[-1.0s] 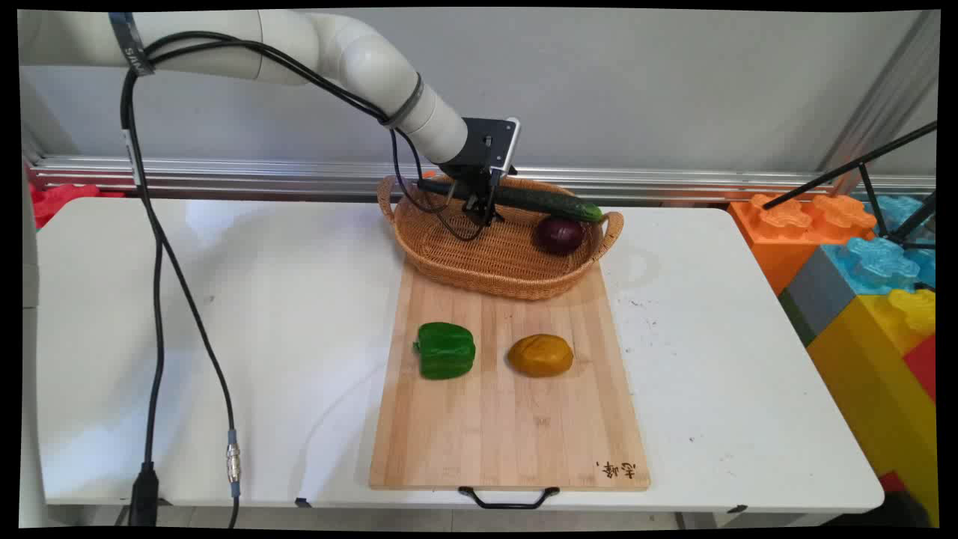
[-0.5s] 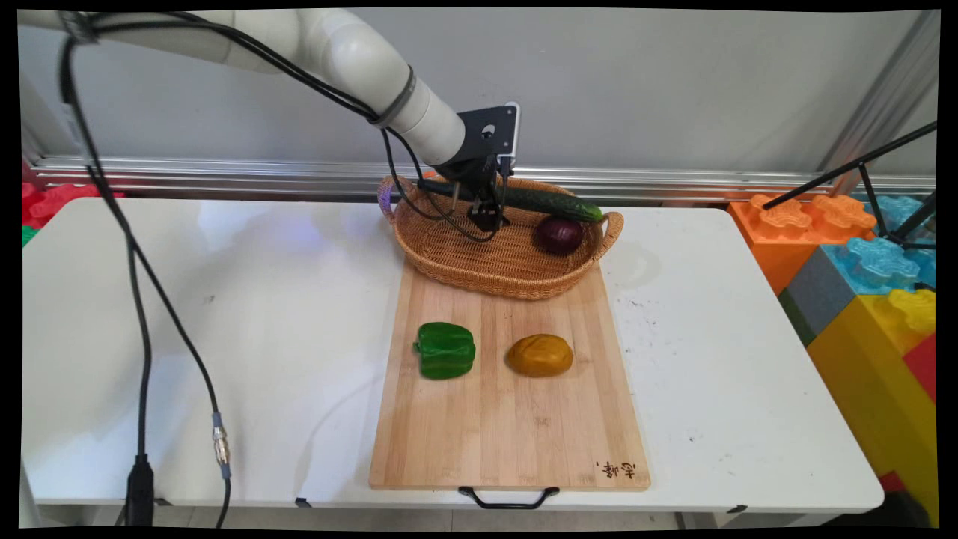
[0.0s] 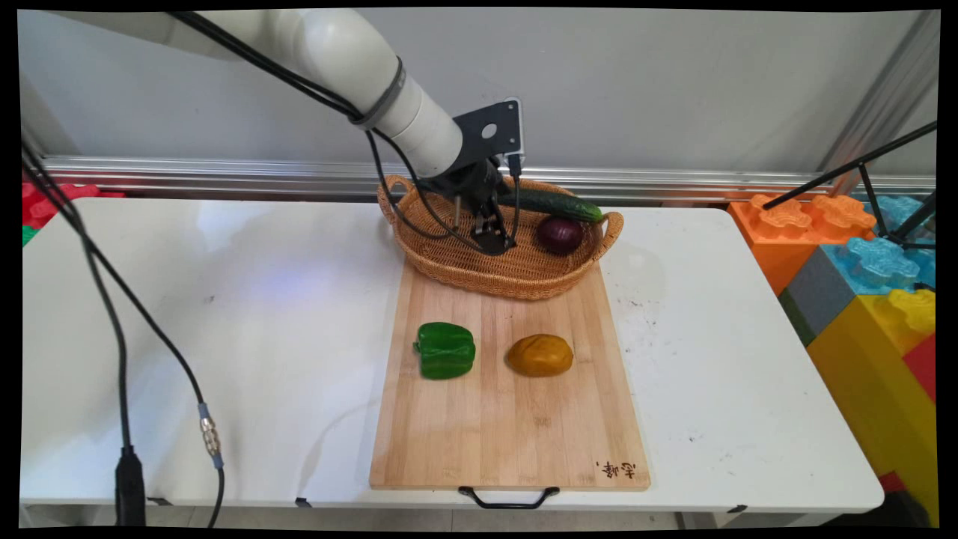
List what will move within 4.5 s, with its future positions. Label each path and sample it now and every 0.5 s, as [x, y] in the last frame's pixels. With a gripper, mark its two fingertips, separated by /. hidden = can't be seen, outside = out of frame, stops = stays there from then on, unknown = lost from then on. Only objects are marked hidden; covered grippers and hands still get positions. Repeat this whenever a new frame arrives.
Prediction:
yellow-brown potato: [540, 355] [540, 355] [540, 355] [540, 355] [540, 355] [545, 321] [550, 282] [545, 237] [531, 245] [531, 249]
robot gripper: [494, 252]/[498, 211] [509, 303]/[510, 256] [524, 347]/[521, 294] [538, 386]/[532, 330] [541, 382]/[535, 336] [548, 346]/[541, 303] [554, 305]/[547, 264] [553, 257]/[541, 222] [539, 262]/[528, 229] [540, 265]/[528, 235]

